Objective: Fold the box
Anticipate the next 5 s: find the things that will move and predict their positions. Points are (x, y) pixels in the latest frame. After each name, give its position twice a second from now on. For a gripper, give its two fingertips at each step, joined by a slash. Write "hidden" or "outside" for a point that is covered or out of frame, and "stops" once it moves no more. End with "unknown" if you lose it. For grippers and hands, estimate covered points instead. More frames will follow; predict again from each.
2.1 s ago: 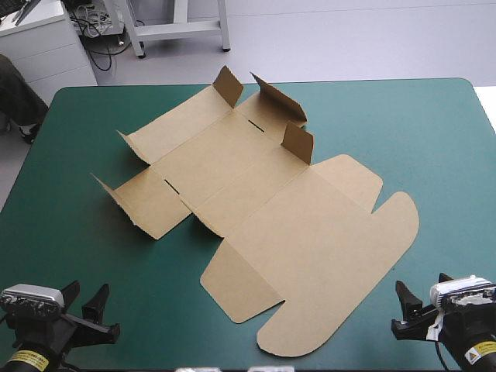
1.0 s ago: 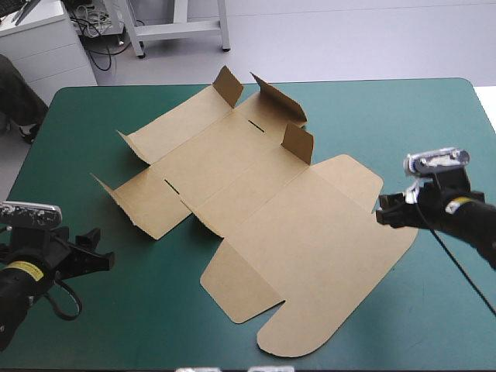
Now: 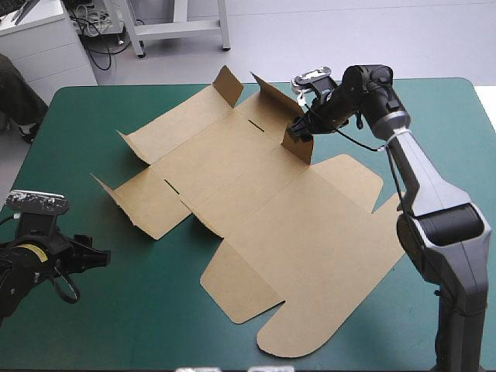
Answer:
brown cardboard box: (263, 211) (264, 210) (264, 209) (264, 209) (267, 213) (268, 219) (269, 225) (270, 230) stops
left gripper: (64, 236)/(90, 239) (63, 238)/(89, 240) (61, 239)/(87, 241) (60, 240)/(86, 243) (49, 238)/(74, 240) (42, 237)/(68, 239) (42, 238)/(68, 240) (43, 239)/(68, 242) (52, 234)/(78, 237) (72, 200)/(94, 205) (87, 191)/(92, 205)
right gripper: (295, 136)/(309, 140) (295, 139)/(306, 141) (295, 142)/(302, 142) (294, 145)/(298, 143) (288, 143)/(290, 141) (283, 142)/(286, 140) (280, 144)/(289, 142) (277, 145)/(291, 143) (339, 123)/(355, 130) (389, 195)/(411, 205) (397, 216)/(427, 215)

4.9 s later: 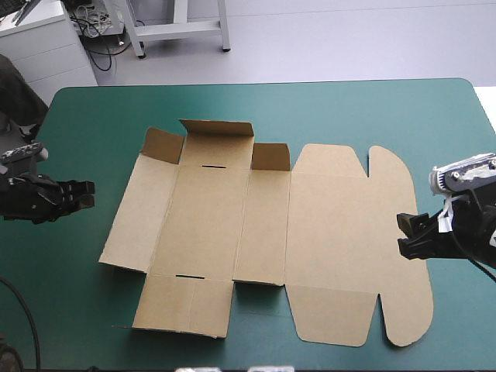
brown cardboard box: (270, 232) (270, 232) (270, 232) (270, 232) (271, 232) (270, 230) (271, 230) (262, 234) (256, 243) (272, 225) (273, 226)
left gripper: (84, 188)/(94, 202) (102, 208)/(84, 222) (115, 214)/(95, 227) (137, 218)/(115, 229) (147, 223)/(136, 228) (151, 222)/(146, 225) (157, 205)/(153, 207) (183, 138)/(180, 140) (229, 127)/(229, 130) (238, 128)/(238, 131) (243, 133)/(243, 136)
right gripper: (398, 216)/(428, 215) (392, 218)/(423, 216) (391, 216)/(423, 215) (391, 216)/(423, 215) (392, 216)/(424, 215) (396, 214)/(426, 214) (408, 211)/(437, 210) (415, 205)/(442, 205) (419, 203)/(436, 185) (445, 161)/(451, 178) (430, 123)/(434, 141)

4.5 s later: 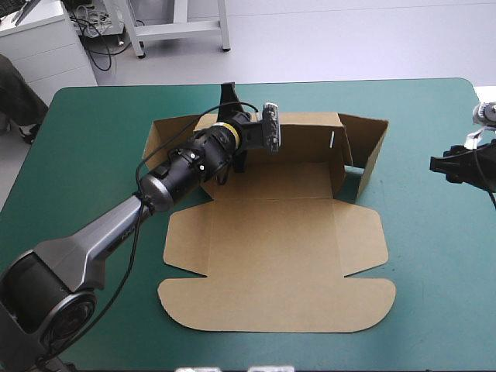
left gripper: (239, 128)/(239, 131) (243, 133)/(243, 136) (248, 138)/(248, 141) (247, 137)/(247, 141) (247, 137)/(247, 140) (246, 136)/(246, 139) (246, 136)/(246, 139) (246, 136)/(246, 139) (246, 136)/(246, 139) (247, 136)/(247, 140) (253, 119)/(252, 159)
right gripper: (446, 160)/(452, 178) (429, 122)/(434, 139) (413, 86)/(416, 102) (392, 98)/(397, 113) (371, 110)/(379, 123) (350, 123)/(362, 134) (346, 157)/(366, 151) (341, 170)/(365, 158) (332, 168)/(357, 157) (321, 164)/(347, 156) (330, 154)/(344, 150)

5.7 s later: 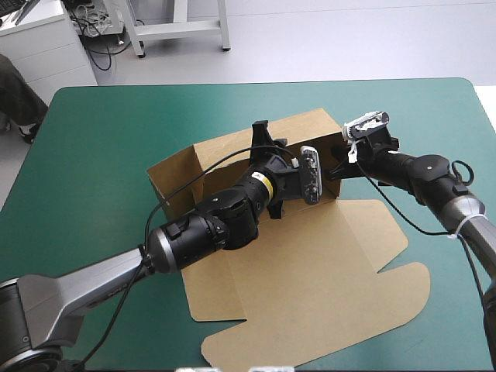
brown cardboard box: (289, 243) (291, 243) (289, 243) (291, 241) (301, 250) (302, 252) (308, 252) (308, 242) (306, 229) stops
left gripper: (282, 142)/(281, 211) (197, 88)/(229, 132) (86, 115)/(93, 115) (67, 154)/(71, 155) (71, 163)/(76, 165) (73, 164)/(78, 165) stops
right gripper: (332, 150)/(340, 148) (332, 150)/(340, 148) (334, 149)/(341, 148) (344, 146)/(351, 145) (362, 154)/(368, 154) (364, 160)/(372, 160) (353, 157)/(378, 158) (351, 132)/(371, 129) (364, 113)/(376, 111) (352, 124)/(363, 122) (338, 145)/(360, 142)

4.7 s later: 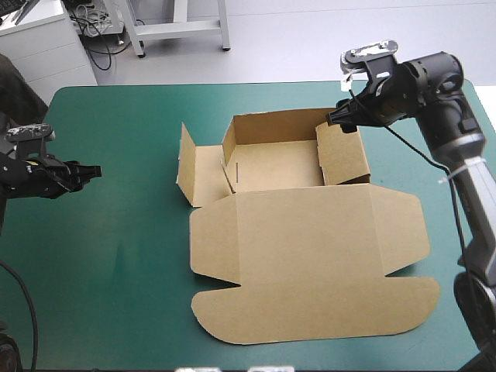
brown cardboard box: (306, 229) (306, 229) (307, 228) (309, 204) (306, 162) (299, 163) (301, 169) (310, 177) (314, 176) (315, 175) (307, 178)
left gripper: (74, 164)/(79, 165) (77, 164)/(81, 165) (77, 164)/(82, 166) (79, 164)/(83, 165) (92, 158)/(96, 161) (137, 145)/(139, 148) (173, 129)/(174, 133) (192, 114)/(193, 118) (207, 99)/(208, 103) (209, 88)/(210, 93) (218, 94)/(218, 100)
right gripper: (345, 130)/(357, 129) (335, 154)/(362, 150) (349, 152)/(360, 150) (361, 126)/(367, 125) (385, 91)/(391, 90) (383, 83)/(389, 82) (380, 83)/(387, 82) (379, 91)/(386, 91) (380, 91)/(387, 91) (380, 91)/(387, 91) (372, 97)/(379, 96)

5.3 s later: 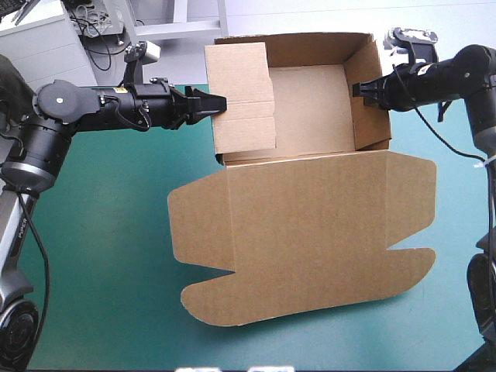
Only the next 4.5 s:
brown cardboard box: (300, 181) (289, 186) (286, 187) (283, 197) (279, 208) (279, 223) (278, 228) stops
left gripper: (226, 101)/(226, 107) (225, 106)/(225, 111) (215, 113)/(221, 115) (202, 123)/(217, 123) (200, 132)/(211, 132) (205, 147)/(214, 147) (205, 150)/(219, 151) (203, 146)/(225, 149) (174, 114)/(198, 114) (113, 167)/(145, 177)
right gripper: (365, 102)/(372, 101) (352, 109)/(360, 109) (350, 114)/(358, 114) (343, 125)/(352, 125) (338, 138)/(347, 137) (334, 153)/(343, 152) (329, 156)/(343, 155) (322, 151)/(346, 150) (331, 123)/(356, 122) (331, 123)/(358, 121)

